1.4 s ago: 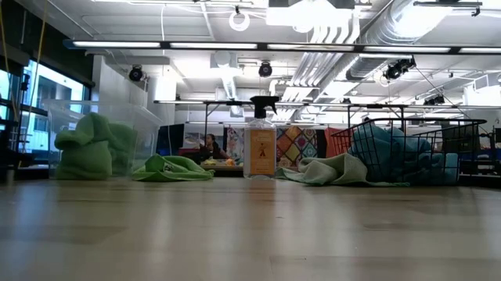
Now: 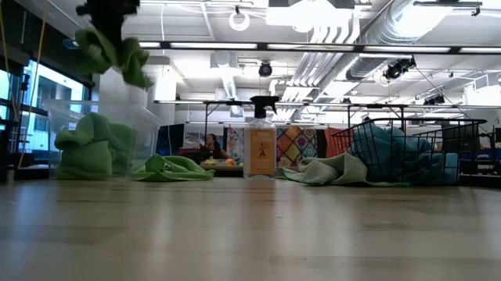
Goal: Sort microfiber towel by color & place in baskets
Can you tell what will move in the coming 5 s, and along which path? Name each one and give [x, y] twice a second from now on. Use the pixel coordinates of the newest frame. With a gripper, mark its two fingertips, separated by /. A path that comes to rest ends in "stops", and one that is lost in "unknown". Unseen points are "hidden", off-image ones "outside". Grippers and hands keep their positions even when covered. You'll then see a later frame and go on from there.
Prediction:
green microfiber towel: [112, 56] [110, 76] [109, 96] [106, 110] [102, 116] [99, 122] [102, 130] [107, 131] [113, 130] [117, 125] [114, 125]
clear plastic bin: [102, 140] [102, 140] [102, 140] [102, 140] [102, 140] [102, 140] [103, 139] [107, 139] [111, 140] stops
robot's left gripper: [117, 49]/[117, 49] [116, 70]/[116, 70] [120, 94]/[120, 94] [127, 115]/[127, 115] [126, 130]/[126, 130] [107, 133]/[107, 133] [105, 156]/[105, 156] [115, 162]/[115, 162] [116, 157]/[113, 158] [129, 135]/[127, 137] [145, 107]/[147, 107]
robot's right gripper: outside outside outside outside outside outside outside outside/[321, 5] stops

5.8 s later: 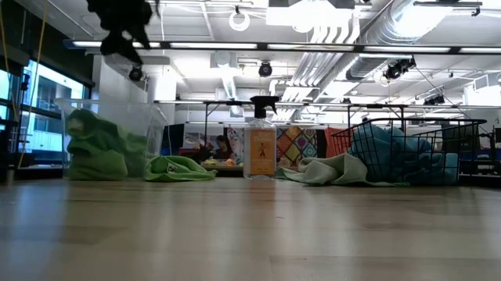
robot's left gripper: [141, 64]/[148, 50] outside outside outside outside outside outside outside outside outside outside
robot's right gripper: outside outside outside outside outside outside outside outside stops

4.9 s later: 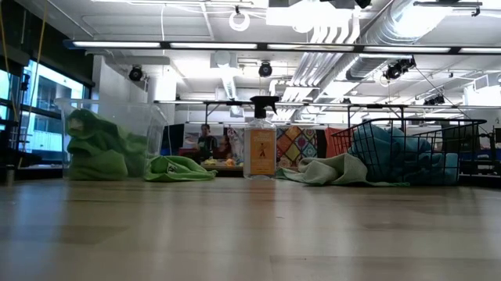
teal microfiber towel: hidden hidden hidden hidden [214, 20] [214, 14] [215, 7] [227, 11] [263, 19] [271, 28] [260, 27]
robot's left gripper: outside outside outside outside outside outside outside outside [250, 1]/[250, 1] [265, 8]/[265, 8] [269, 1]/[269, 1]
robot's right gripper: outside/[319, 0] outside/[319, 0] outside/[319, 0] outside/[319, 0] outside/[320, 1] outside outside outside outside [288, 8]/[288, 25] [265, 13]/[268, 30]

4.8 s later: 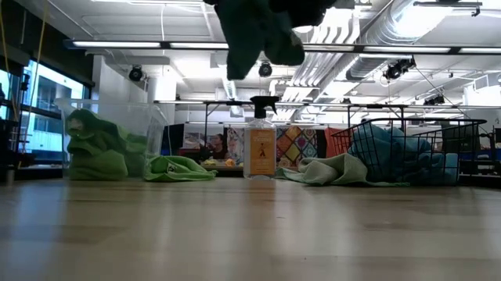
teal microfiber towel: [258, 28] [263, 24] [267, 27] [268, 27] [283, 28] [323, 26] [362, 24] [377, 31] [371, 64] [381, 104] [382, 129]
robot's left gripper: [268, 2]/[268, 2] outside outside outside outside [207, 5]/outside [183, 6]/outside [186, 10]/outside [187, 10]/outside [186, 13]/[189, 4] [186, 14]/[189, 5]
robot's right gripper: [270, 14]/[272, 30] [264, 12]/[267, 29] [266, 21]/[266, 22] [267, 21]/[267, 22] [268, 23]/[268, 23] [284, 25]/[284, 25] [362, 24]/[362, 24] [374, 24]/[374, 24] [364, 61]/[364, 61] [389, 99]/[390, 99] [386, 128]/[386, 128]

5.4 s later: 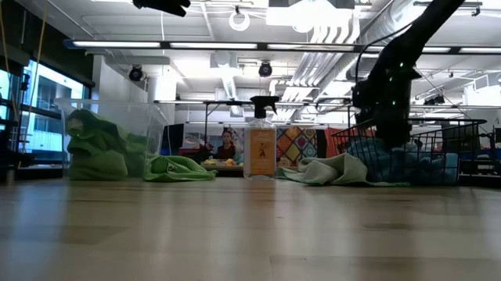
teal microfiber towel: [384, 148] [383, 149] [382, 146] [383, 141] stops
robot's left gripper: [185, 15]/[189, 7] [184, 15]/[189, 7] [183, 17]/[187, 9] [183, 17]/[187, 9] [184, 16]/[186, 7] outside outside outside outside outside outside
robot's right gripper: [390, 163]/[390, 163] [391, 168]/[393, 169] [393, 158]/[397, 162] [387, 127]/[392, 132] [357, 70]/[366, 81] outside/[320, 22] outside outside/[275, 4] [275, 82]/[290, 86] [293, 143]/[307, 139] [308, 163]/[317, 158]

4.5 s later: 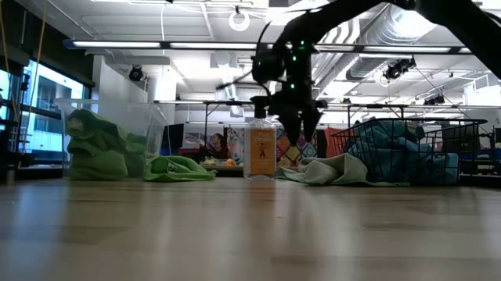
pale green microfiber towel: [333, 171] [333, 172] [333, 172] [333, 173] [329, 169] [324, 132] [331, 66] [285, 18] [276, 7] [278, 10] [279, 14]
robot's right gripper: [293, 143]/[307, 139] [308, 163]/[317, 158] [328, 183]/[331, 177] [328, 184]/[329, 182] [324, 174]/[324, 174] [319, 111]/[319, 111] [334, 32]/[334, 32] outside outside outside outside

